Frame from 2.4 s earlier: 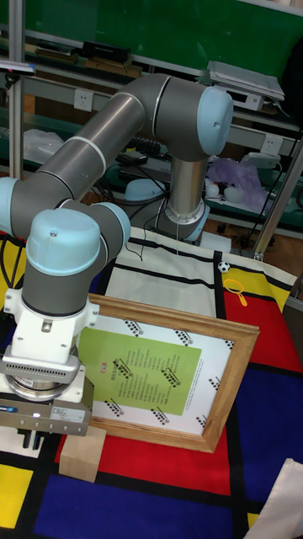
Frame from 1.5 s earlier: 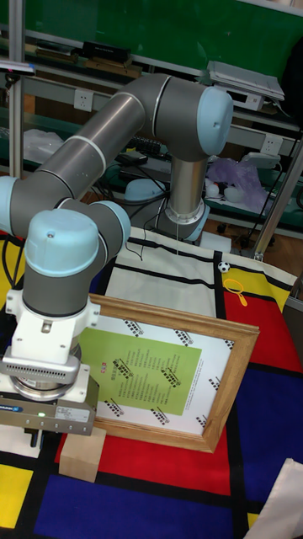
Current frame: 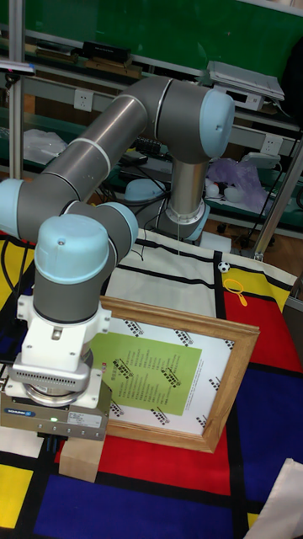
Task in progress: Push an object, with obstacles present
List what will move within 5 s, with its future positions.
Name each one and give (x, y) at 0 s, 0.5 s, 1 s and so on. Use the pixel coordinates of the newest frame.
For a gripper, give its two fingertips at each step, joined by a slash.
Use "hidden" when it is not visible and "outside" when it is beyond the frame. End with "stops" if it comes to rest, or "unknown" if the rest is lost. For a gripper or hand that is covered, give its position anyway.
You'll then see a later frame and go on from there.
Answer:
wooden block: (82, 453) (86, 453) (89, 453) (92, 453) (95, 452) (96, 453) (97, 453) (99, 454) (101, 455) (103, 455) (105, 455)
wooden picture frame: (135, 371) (135, 371) (136, 372) (136, 372) (136, 372) (137, 373) (138, 374) (139, 374) (141, 375) (142, 375) (143, 376)
robot gripper: (46, 451)/(55, 452) (51, 450)/(60, 451) (57, 449)/(66, 451) (62, 448)/(71, 450) (65, 448)/(74, 449) (67, 445)/(76, 446) (69, 444)/(78, 445) (71, 444)/(80, 445) (73, 445)/(82, 446) (74, 446)/(83, 447) (76, 447)/(85, 448)

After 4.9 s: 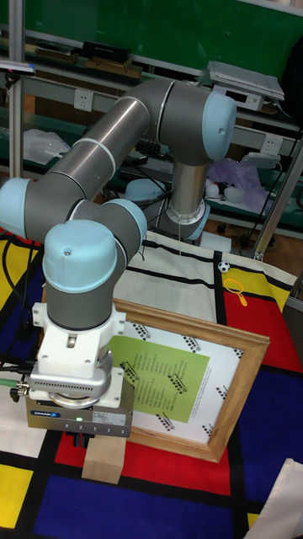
wooden block: (104, 455) (107, 456) (109, 456) (110, 456) (111, 457) (113, 457) (114, 457) (116, 458) (117, 458) stops
wooden picture frame: (143, 376) (145, 376) (147, 376) (148, 376) (150, 377) stops
robot gripper: (76, 447)/(85, 448) (78, 447)/(87, 448) (80, 448)/(89, 449) (80, 449)/(89, 449) (80, 449)/(89, 450) (83, 450)/(92, 451) (85, 450)/(94, 451) (86, 451)/(95, 452) (80, 449)/(89, 450) (74, 448)/(84, 449) (70, 447)/(80, 448)

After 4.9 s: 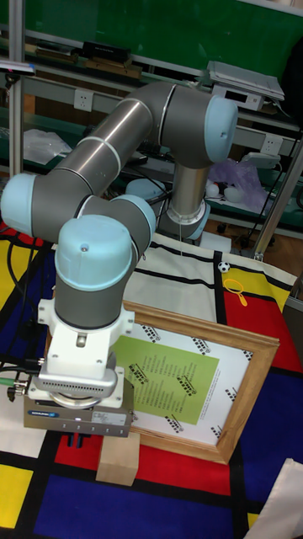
robot gripper: (70, 447)/(80, 448) (59, 445)/(68, 446) (60, 448)/(68, 449) (70, 454)/(79, 455) (70, 456)/(80, 456) (68, 455)/(77, 455) (66, 454)/(75, 454) (64, 452)/(73, 452) (71, 453)/(80, 453) (78, 453)/(87, 453) (85, 453)/(94, 453)

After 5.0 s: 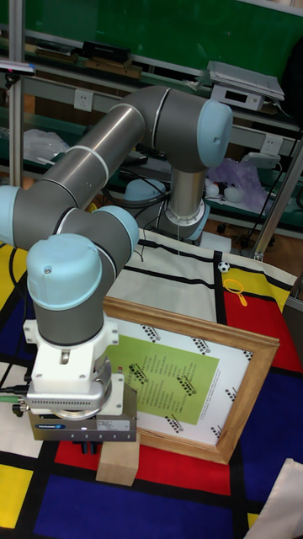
wooden block: (118, 458) (119, 458) (121, 458) (126, 458) (131, 458) (137, 458) (142, 458) stops
wooden picture frame: (152, 377) (152, 377) (152, 377) (152, 377) (152, 377) (155, 377) (157, 378) stops
robot gripper: (85, 453)/(94, 453) (88, 455)/(97, 455) (91, 456)/(100, 457) (97, 456)/(106, 456) (102, 456)/(111, 456) (109, 456)/(118, 456) (114, 456)/(123, 456) (104, 454)/(113, 455) (93, 453)/(103, 453) (76, 454)/(86, 455) (33, 465)/(44, 466)

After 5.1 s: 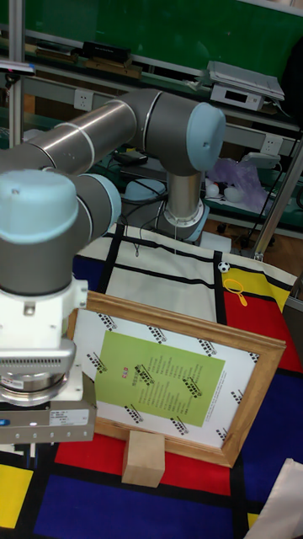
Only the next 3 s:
robot gripper: (24, 467)/(36, 468) (34, 473)/(46, 474) (43, 479)/(57, 479) (51, 484)/(65, 484) (54, 476)/(68, 476) (57, 468)/(70, 468) (59, 463)/(72, 463)

